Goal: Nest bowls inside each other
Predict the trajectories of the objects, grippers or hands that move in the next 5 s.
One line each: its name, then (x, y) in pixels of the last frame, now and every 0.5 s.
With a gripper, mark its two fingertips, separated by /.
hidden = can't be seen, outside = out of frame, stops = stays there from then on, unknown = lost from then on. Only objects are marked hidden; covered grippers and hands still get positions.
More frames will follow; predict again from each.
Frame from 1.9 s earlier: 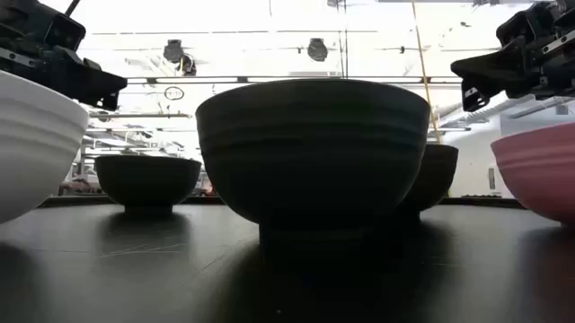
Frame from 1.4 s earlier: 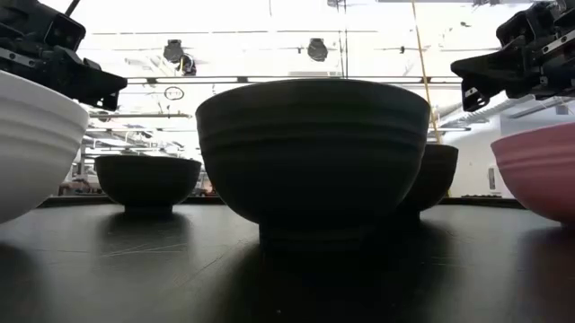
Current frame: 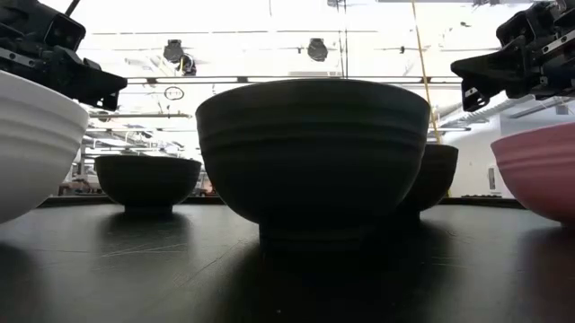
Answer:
left gripper: (127, 81)/(125, 85) (127, 81)/(125, 85) (127, 81)/(125, 85) (127, 81)/(125, 85) (127, 81)/(125, 85) (127, 81)/(125, 85) (127, 81)/(125, 85) (129, 66)/(128, 71) (129, 49)/(129, 53) (127, 22)/(128, 28) (134, 23)/(139, 31)
right gripper: (451, 65)/(452, 70) (451, 65)/(452, 70) (451, 65)/(452, 70) (451, 65)/(452, 70) (451, 65)/(452, 70) (451, 65)/(452, 70) (451, 65)/(452, 70) (451, 65)/(452, 70) (452, 58)/(452, 64) (452, 48)/(451, 53) (425, 71)/(424, 77)

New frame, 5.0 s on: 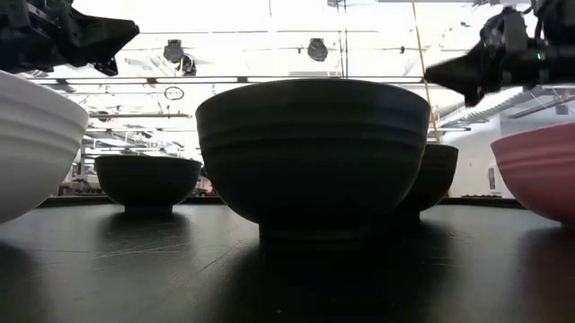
black bowl: (397, 179) (397, 179) (397, 179) (397, 179) (397, 179) (397, 179) (397, 179) (397, 179) (397, 179) (403, 178) (420, 176)
left gripper: (134, 23)/(139, 31) (128, 16)/(144, 35) (122, 12)/(146, 37) (120, 15)/(146, 41) (121, 17)/(146, 43) (121, 17)/(146, 43) (121, 19)/(146, 45) (121, 21)/(146, 46) (121, 23)/(146, 48) (121, 27)/(146, 50) (122, 29)/(147, 54)
right gripper: (425, 71)/(424, 77) (393, 79)/(394, 88) (379, 103)/(379, 112) (370, 133)/(368, 139) (367, 149)/(362, 154) (371, 157)/(362, 161) (372, 159)/(362, 163) (372, 160)/(361, 164) (371, 163)/(361, 166) (362, 166)/(356, 167) (351, 130)/(349, 131)

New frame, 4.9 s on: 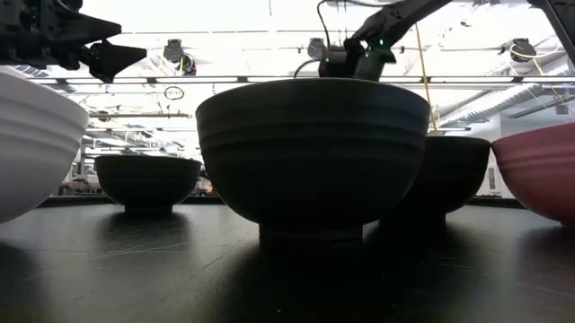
lavender bowl: hidden (355, 52) (377, 75) (412, 108) hidden hidden hidden hidden hidden hidden hidden
black bowl: (420, 176) (420, 176) (420, 176) (420, 176) (388, 176) hidden hidden hidden hidden hidden hidden
right gripper: (350, 149)/(349, 149) (353, 54)/(352, 57) (367, 70)/(365, 72) (394, 117)/(391, 118) (380, 140)/(377, 141) (363, 158)/(360, 159) (358, 151)/(356, 152) (354, 144)/(351, 145) (351, 143)/(349, 144) (351, 152)/(349, 153) (351, 159)/(348, 160)

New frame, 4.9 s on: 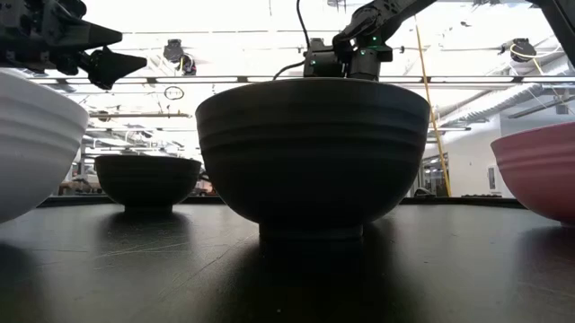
right gripper: (351, 159)/(349, 160) (350, 160)/(347, 161) (348, 160)/(345, 161) (340, 157)/(337, 158) (326, 151)/(323, 152) (331, 155)/(327, 156) (332, 156)/(328, 157) (329, 153)/(326, 154) (323, 150)/(320, 152) (321, 152)/(317, 155) (311, 131)/(309, 138)

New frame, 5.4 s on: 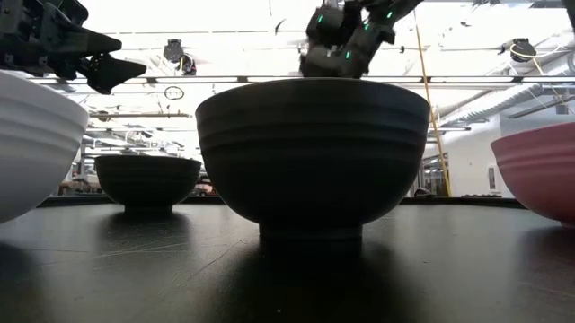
left gripper: (121, 44)/(146, 69) (122, 38)/(147, 63) (123, 25)/(147, 50) (125, 34)/(148, 58) (130, 43)/(149, 66) (130, 48)/(149, 70) (131, 57)/(148, 78) (130, 63)/(147, 84) (131, 78)/(145, 99) (146, 96)/(152, 115) (165, 113)/(165, 127)
right gripper: (303, 110)/(303, 120) (318, 52)/(319, 68) (367, 75)/(368, 84) (401, 96)/(398, 104) (416, 100)/(408, 107) (417, 97)/(409, 105) (422, 85)/(413, 93) (433, 63)/(425, 73) (443, 65)/(434, 75) (444, 71)/(434, 82) (444, 73)/(433, 84)

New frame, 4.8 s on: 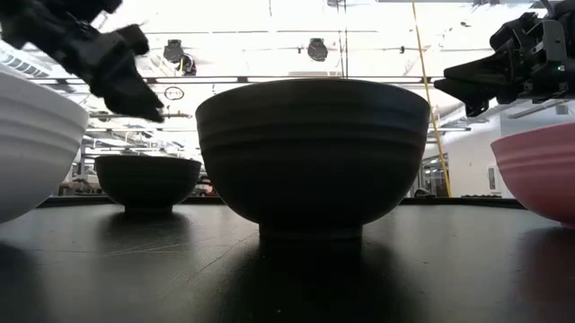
dark gray bowl: (147, 181) (147, 181) (147, 181) (147, 180) (147, 180) (147, 180) (148, 181) (164, 180) (193, 163) (195, 109) (185, 63)
left gripper: (163, 106)/(164, 119) (171, 126)/(167, 144) (157, 148)/(151, 161) (155, 160)/(149, 168) (165, 158)/(165, 152) (158, 159)/(155, 157) (160, 166)/(157, 163) (171, 167)/(169, 163) (193, 144)/(190, 141) (189, 88)/(185, 86) (164, 32)/(159, 33)

